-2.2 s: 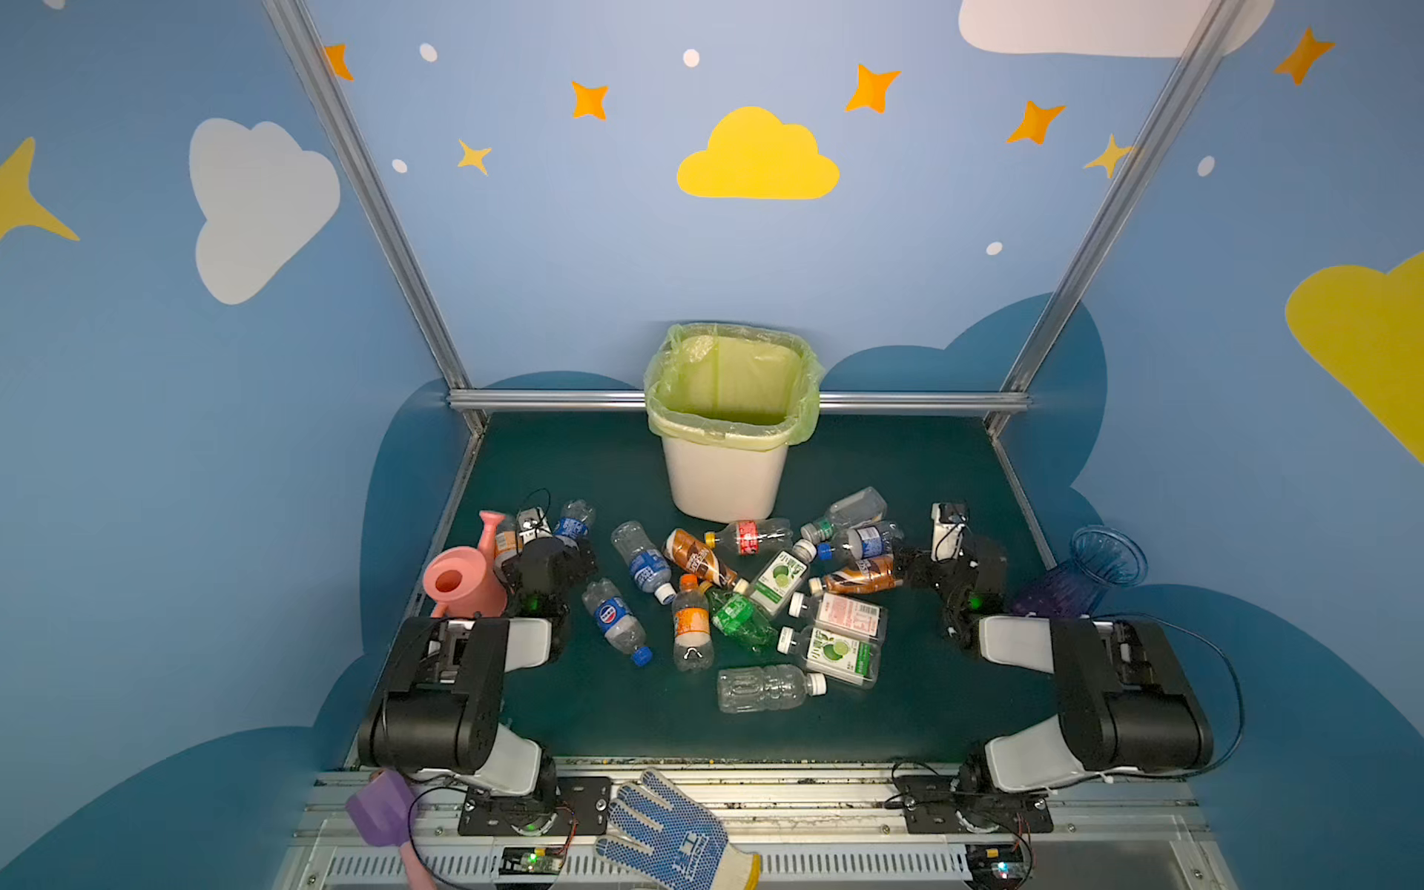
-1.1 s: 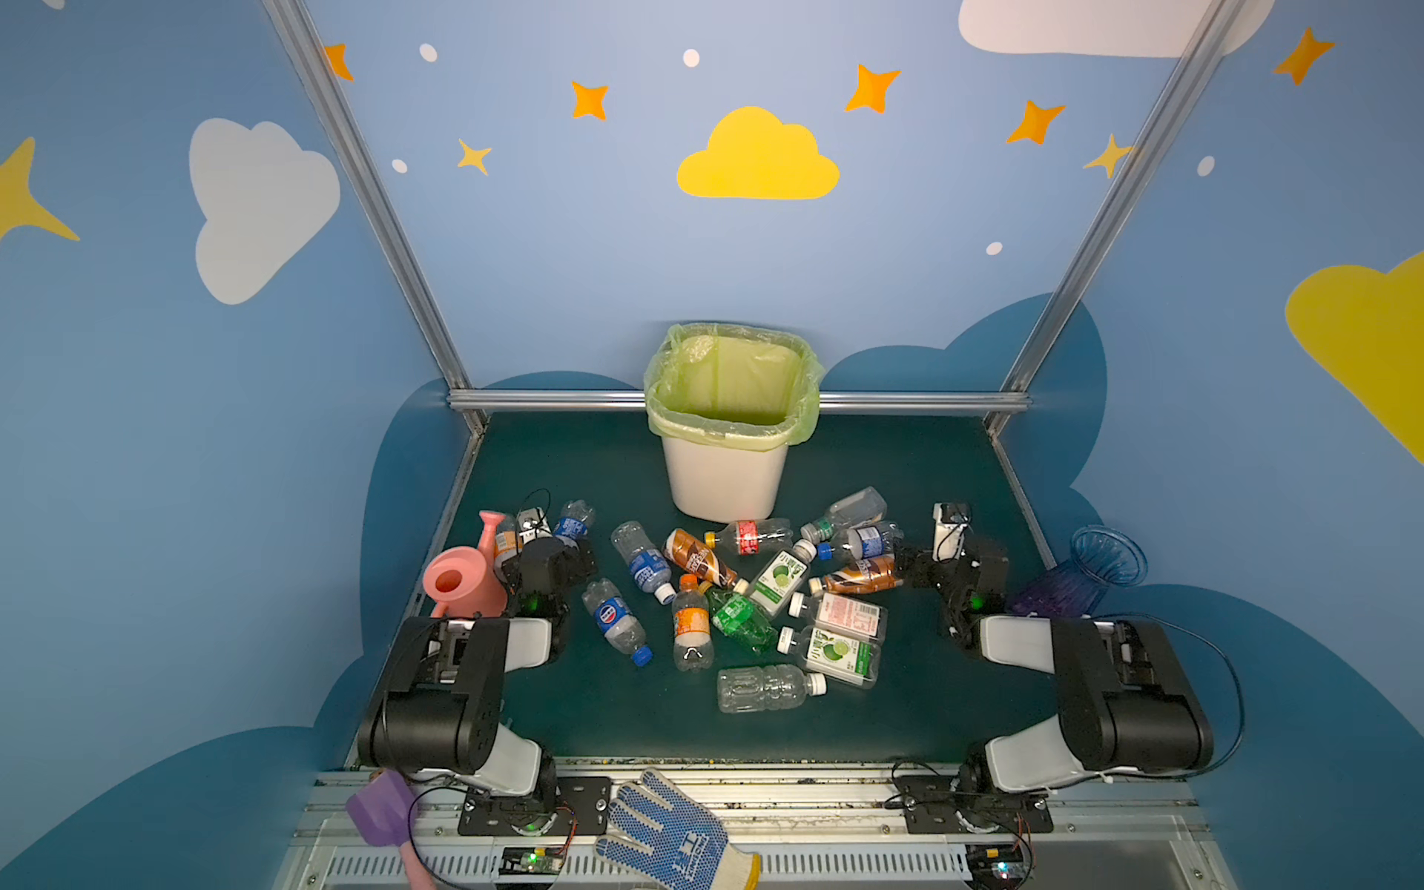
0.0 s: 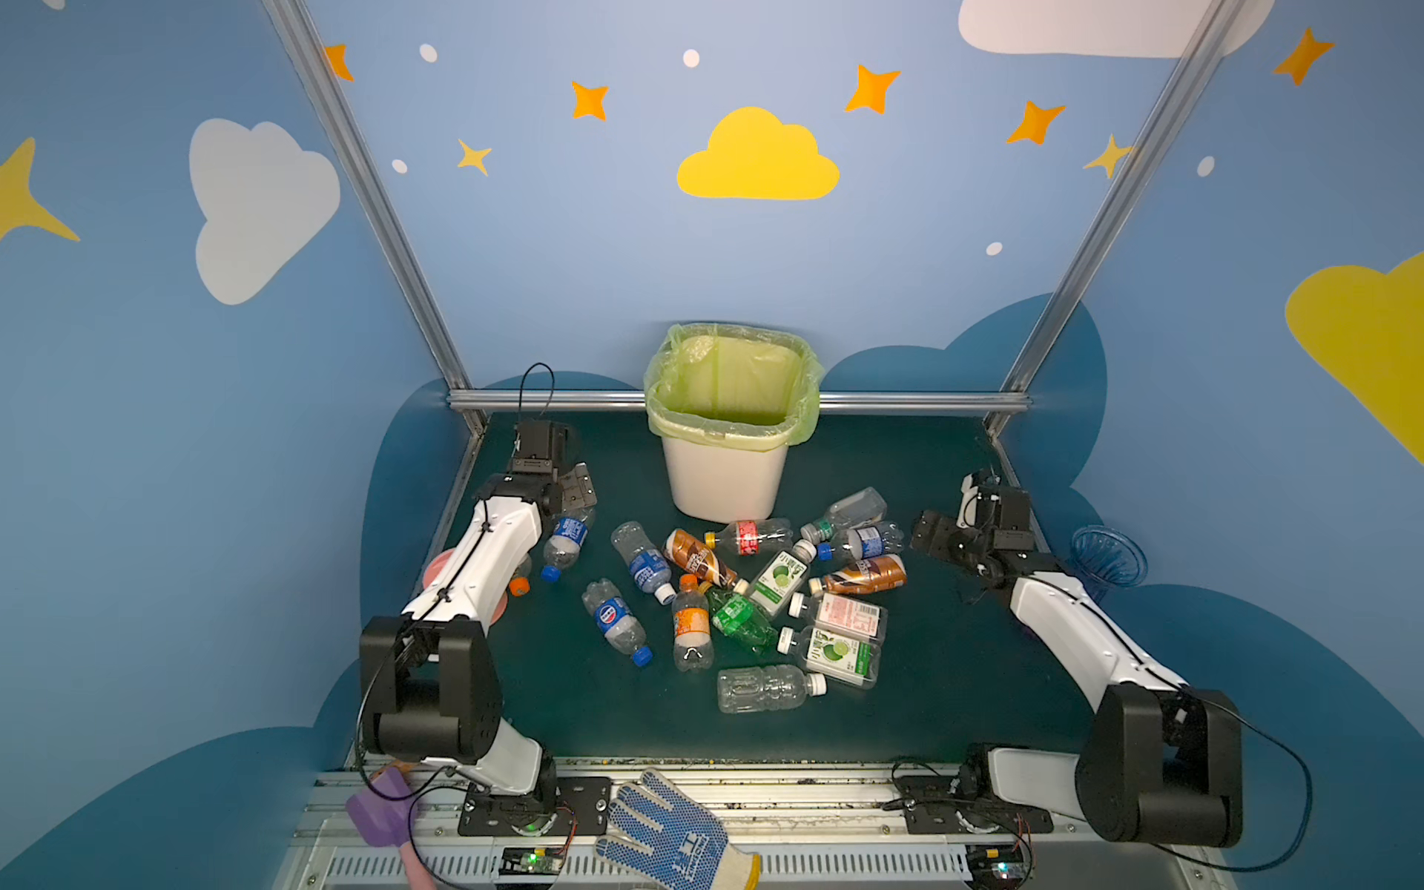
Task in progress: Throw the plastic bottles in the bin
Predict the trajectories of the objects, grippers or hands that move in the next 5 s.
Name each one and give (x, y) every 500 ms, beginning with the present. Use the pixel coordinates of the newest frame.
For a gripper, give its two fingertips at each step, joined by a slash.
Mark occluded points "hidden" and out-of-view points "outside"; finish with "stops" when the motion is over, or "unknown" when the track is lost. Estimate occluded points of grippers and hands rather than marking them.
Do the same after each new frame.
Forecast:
blue-capped water bottle: (567, 536) (565, 543) (565, 540) (573, 531) (544, 457) (564, 336) (710, 363) hidden hidden hidden hidden
left gripper: (583, 463)/(594, 501) (601, 487)/(605, 516) (599, 498)/(598, 525) (597, 498)/(594, 525) (557, 427)/(566, 467) (583, 307)/(594, 369) (679, 293)/(682, 360) (604, 347)/(612, 416) (591, 494)/(590, 524) (577, 517)/(567, 546) (569, 526)/(552, 553)

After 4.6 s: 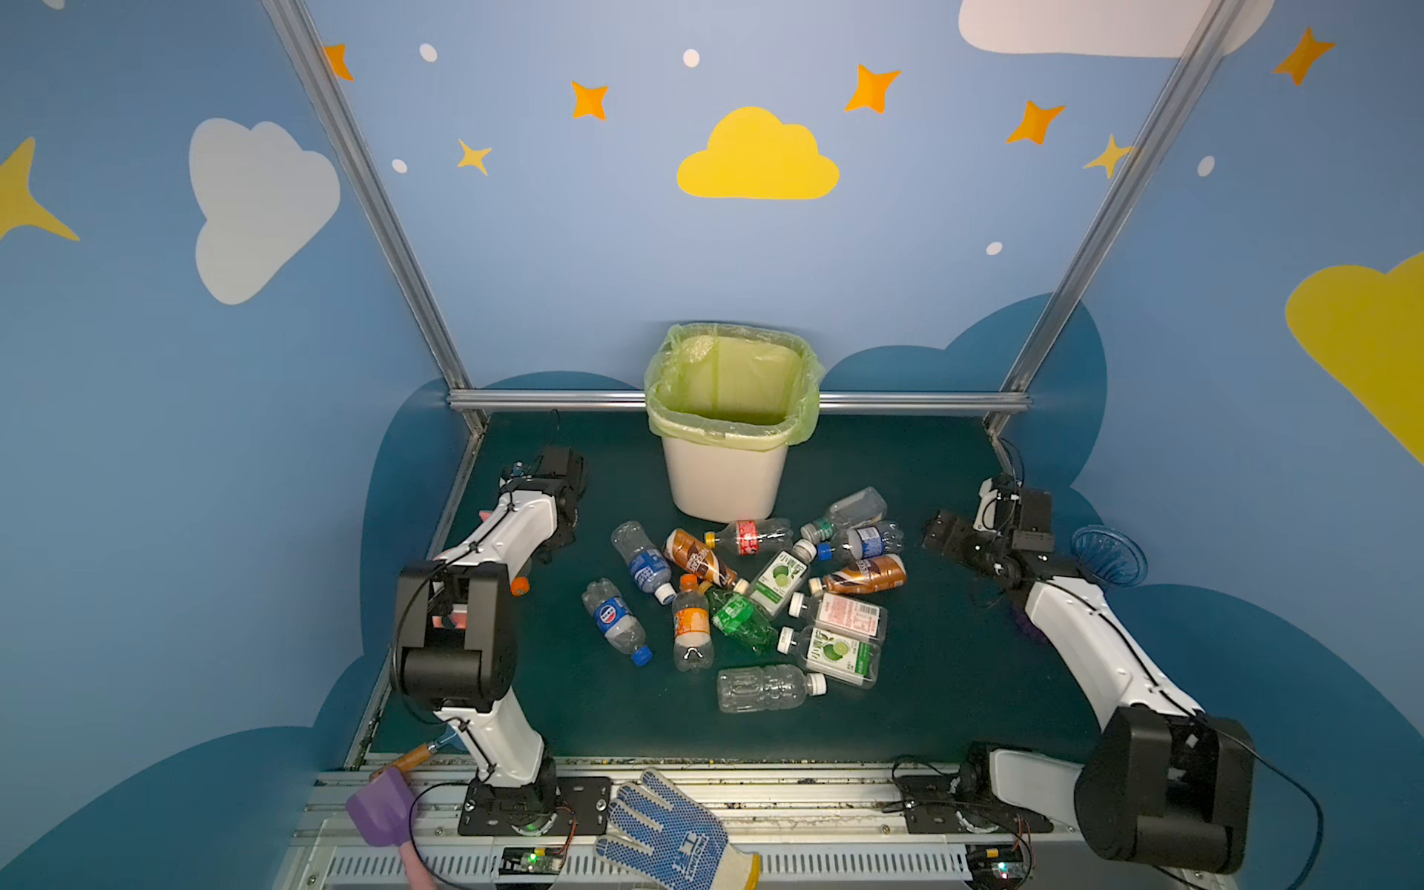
orange-capped clear bottle: (512, 554) (512, 554) (518, 550) (532, 542) (545, 535) (556, 512) (531, 372) (649, 359) hidden hidden hidden
left gripper: (574, 518)/(563, 547) (567, 527)/(550, 554) (567, 530)/(545, 554) (572, 521)/(551, 546) (577, 513)/(557, 538) (574, 485)/(567, 512) (542, 338)/(553, 399) (638, 273)/(646, 337) (684, 324)/(688, 376) (624, 431)/(636, 474) (596, 501)/(609, 534)
right gripper: (939, 512)/(923, 545) (939, 514)/(923, 547) (941, 514)/(926, 550) (941, 515)/(926, 551) (941, 516)/(926, 552) (941, 519)/(926, 553) (944, 515)/(928, 550) (947, 508)/(931, 543) (944, 505)/(928, 538) (917, 517)/(907, 547) (876, 536)/(869, 563)

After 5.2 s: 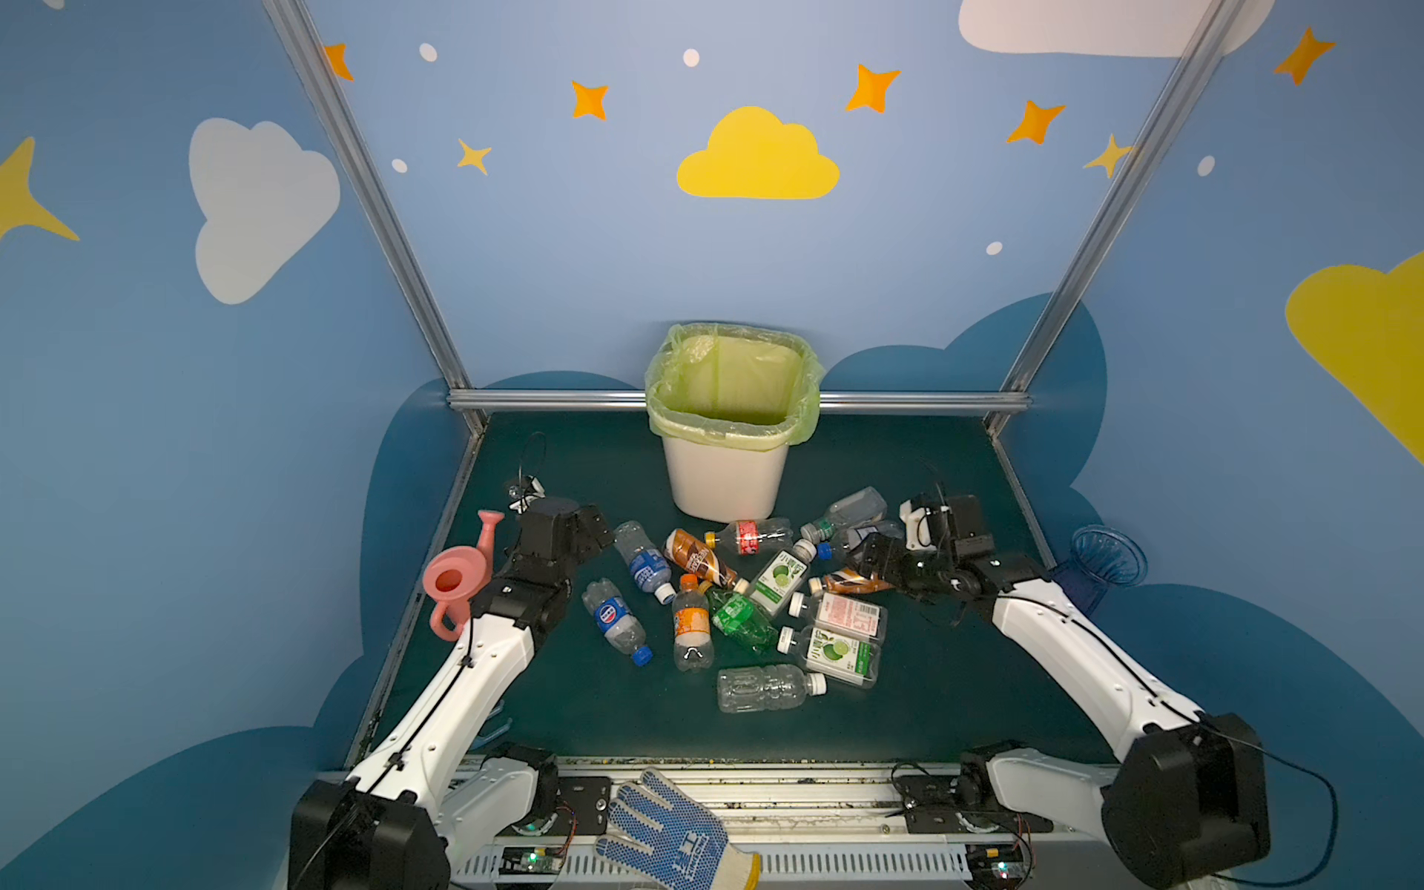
clear unlabelled bottle: (768, 688) (768, 688) (768, 688) (766, 690) (754, 692) (794, 427) (816, 286) (752, 409) hidden hidden hidden
left gripper: (594, 510)/(605, 541) (585, 519)/(593, 547) (577, 526)/(584, 552) (574, 528)/(580, 554) (570, 530)/(576, 556) (570, 534)/(576, 558) (580, 548)/(578, 578) (596, 569)/(591, 596) (625, 596)/(603, 627) (634, 605)/(605, 634) (634, 607)/(603, 636)
right gripper: (859, 543)/(852, 570) (797, 622)/(799, 651) (756, 677)/(760, 710) (753, 682)/(751, 722) (745, 676)/(741, 710) (818, 433)/(803, 472) (831, 290)/(803, 290) (781, 348)/(800, 392) (879, 423)/(877, 465) (921, 483)/(910, 523) (917, 487)/(906, 527)

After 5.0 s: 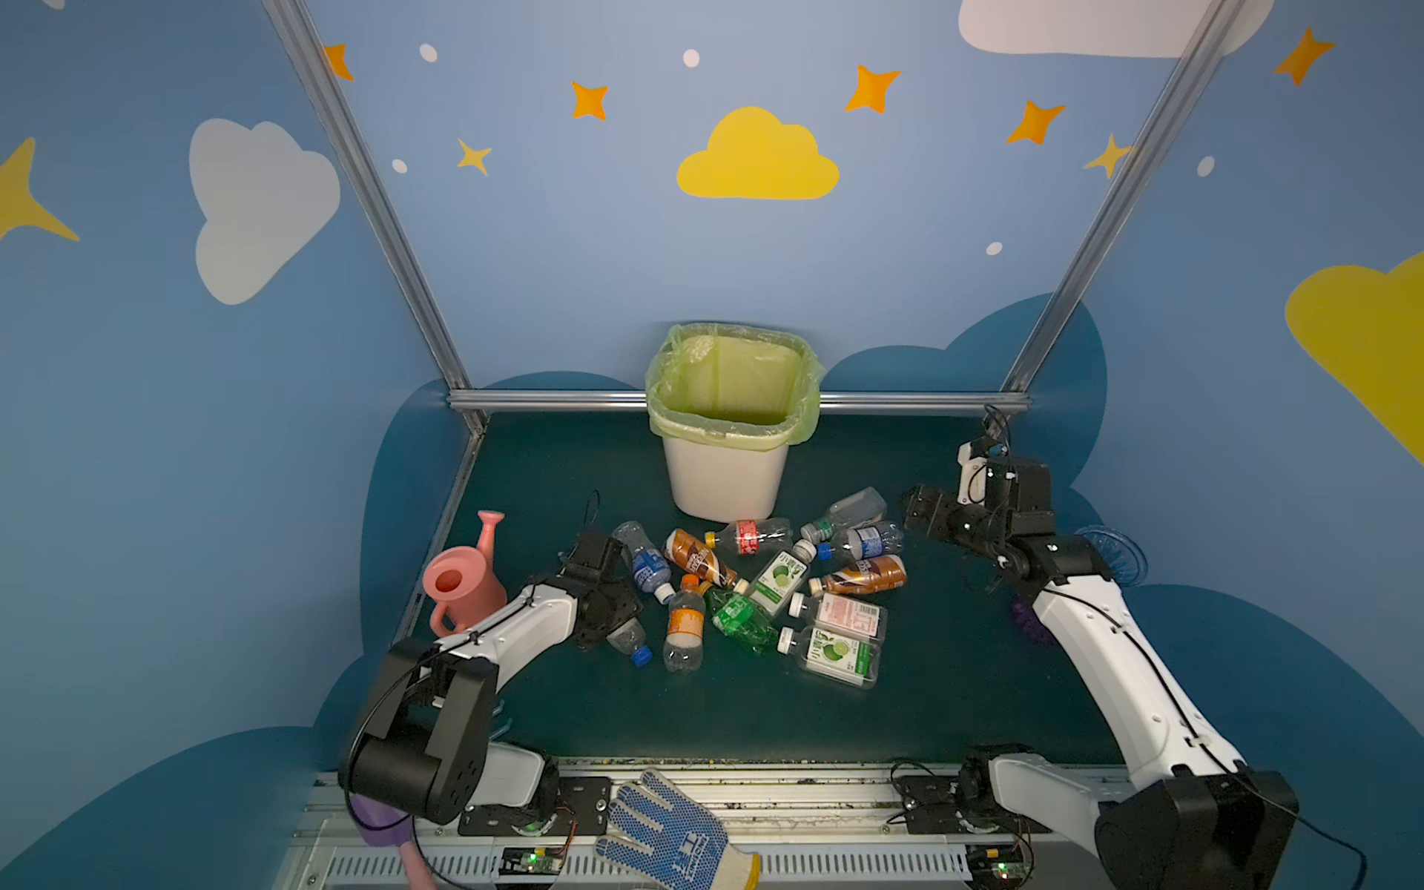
blue-capped water bottle: (616, 621) (591, 569) (572, 420) (627, 329) hidden hidden hidden hidden hidden hidden hidden
brown coffee bottle: (861, 576) (861, 576) (861, 576) (861, 576) (861, 576) (861, 576) (861, 576) (861, 576) (860, 573) (866, 575) (890, 562)
left gripper: (634, 607)/(603, 636) (601, 550)/(583, 589) (579, 395)/(583, 451) (653, 301)/(654, 365) (695, 304)/(693, 367) (650, 428)/(656, 474) (620, 506)/(626, 540) (618, 522)/(623, 551) (617, 526)/(621, 555) (613, 530)/(618, 558) (607, 537)/(608, 565)
right gripper: (917, 487)/(906, 527) (917, 487)/(906, 527) (922, 490)/(910, 529) (929, 497)/(915, 535) (932, 506)/(916, 542) (918, 525)/(906, 555) (898, 542)/(896, 571) (887, 550)/(894, 583) (886, 552)/(894, 585) (886, 553)/(896, 585) (899, 538)/(913, 572)

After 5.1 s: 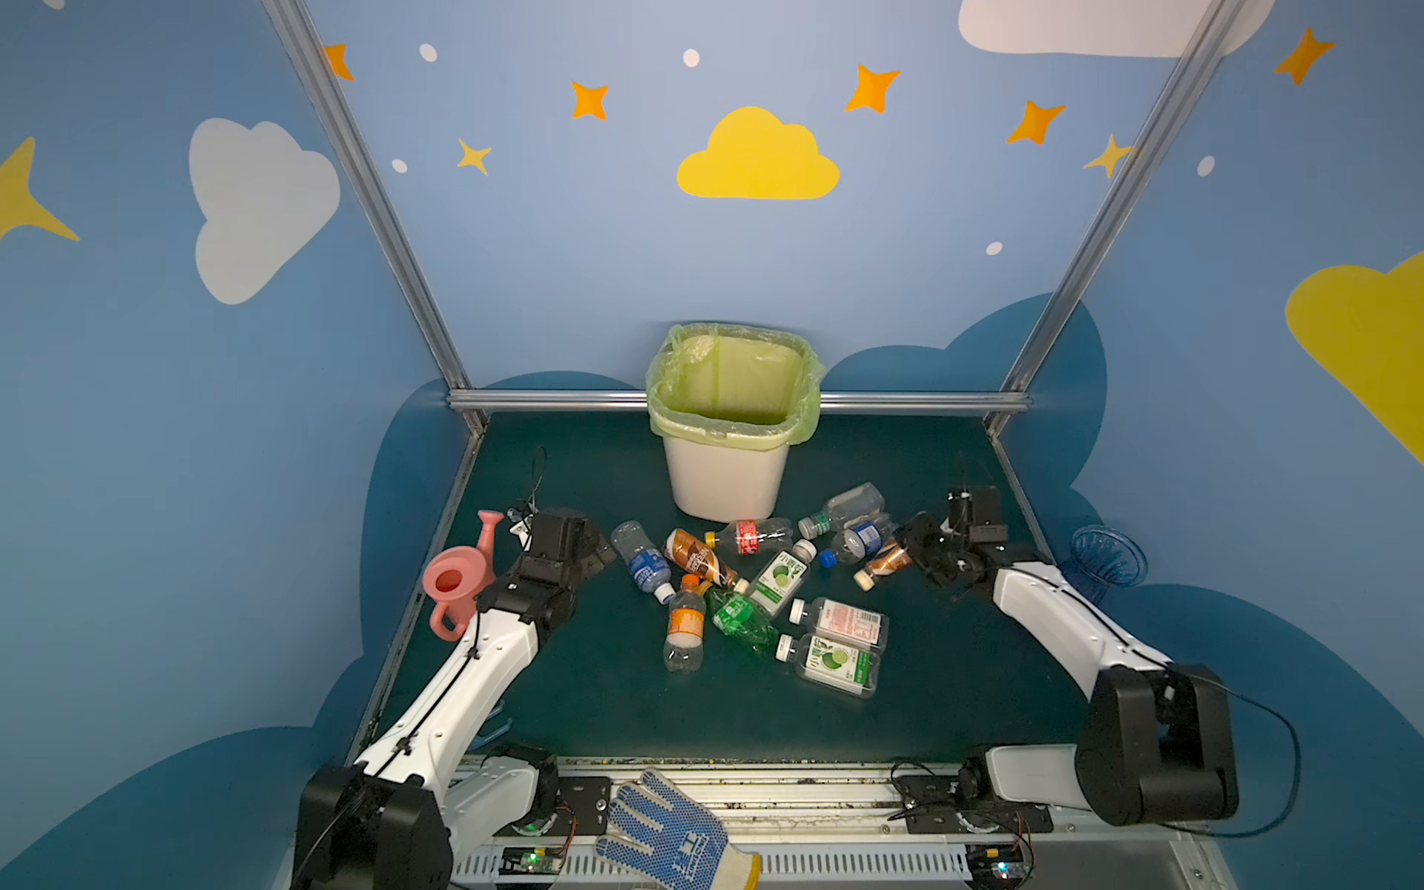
brown coffee bottle: (897, 556) (1069, 334) hidden hidden hidden hidden hidden hidden hidden hidden hidden
white-capped blue-label bottle: (643, 561) (643, 561) (643, 561) (643, 561) (643, 561) (647, 559) (646, 560) (634, 545) (624, 400) (619, 300) hidden
left gripper: (605, 538)/(605, 567) (602, 554)/(590, 582) (608, 554)/(594, 583) (618, 549)/(606, 580) (632, 542)/(621, 575) (642, 533)/(629, 568) (639, 534)/(628, 569) (627, 521)/(616, 558) (625, 373)/(618, 427) (641, 272)/(638, 338) (650, 345)/(653, 398)
right gripper: (903, 532)/(919, 567) (1066, 312)/(1076, 380) (897, 313)/(915, 364) (845, 386)/(856, 423) (900, 485)/(892, 517) (914, 502)/(902, 535) (916, 503)/(905, 536) (921, 505)/(909, 536) (938, 509)/(924, 540) (951, 515)/(935, 546) (949, 521)/(934, 551)

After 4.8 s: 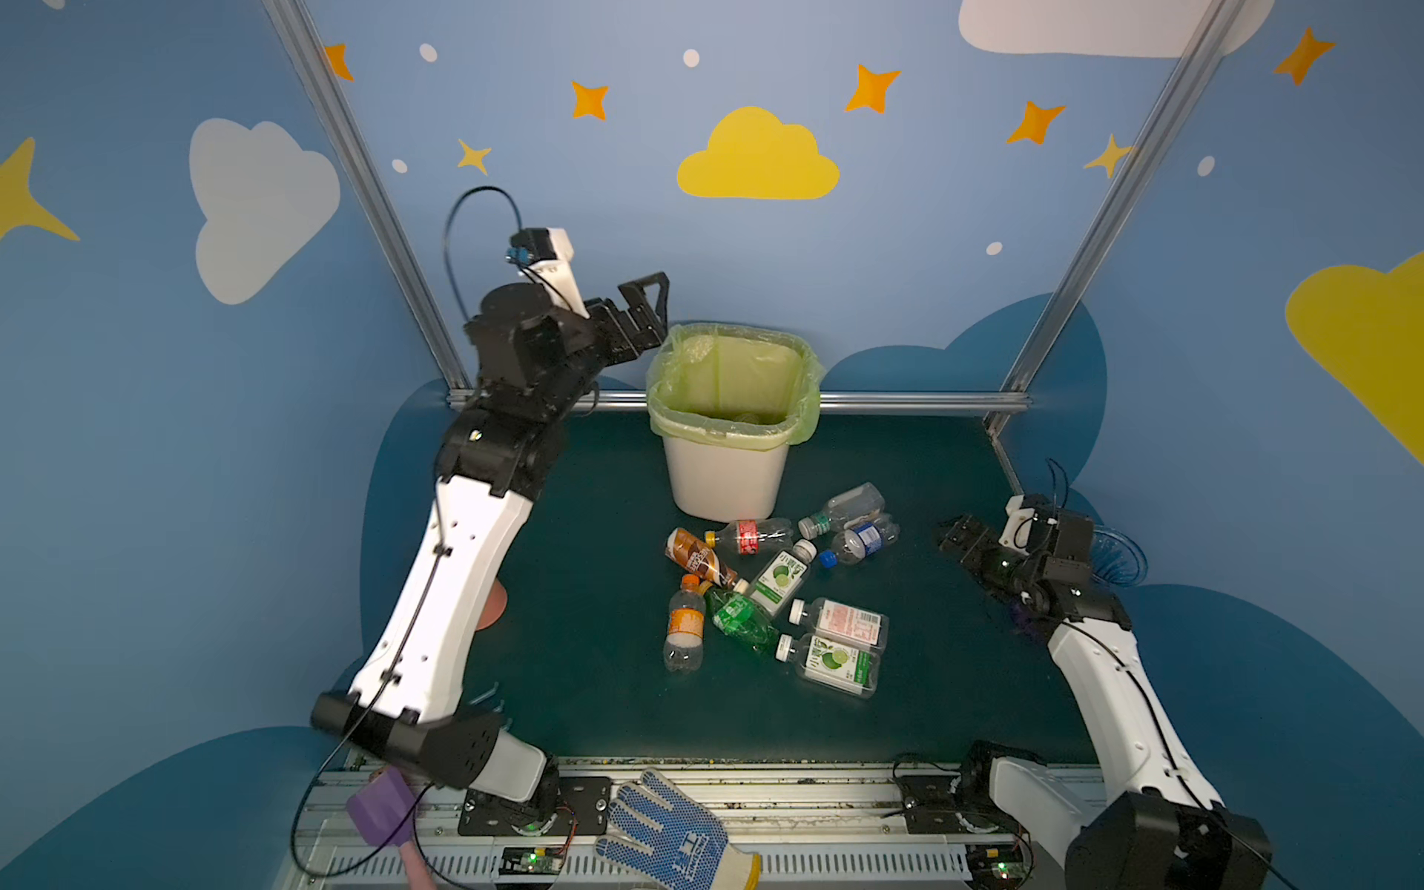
brown coffee bottle: (701, 558) (701, 558) (701, 558) (701, 558) (701, 558) (701, 558) (702, 560) (683, 533) (580, 433) (528, 348) (709, 405)
left gripper: (663, 274)/(661, 338) (636, 426)/(643, 467) (641, 499)/(646, 534) (668, 518)/(661, 561) (685, 526)/(672, 572) (691, 530)/(675, 572) (691, 532)/(676, 570) (665, 505)/(653, 548) (560, 404)/(562, 461) (491, 280)/(508, 353) (621, 253)/(626, 333)

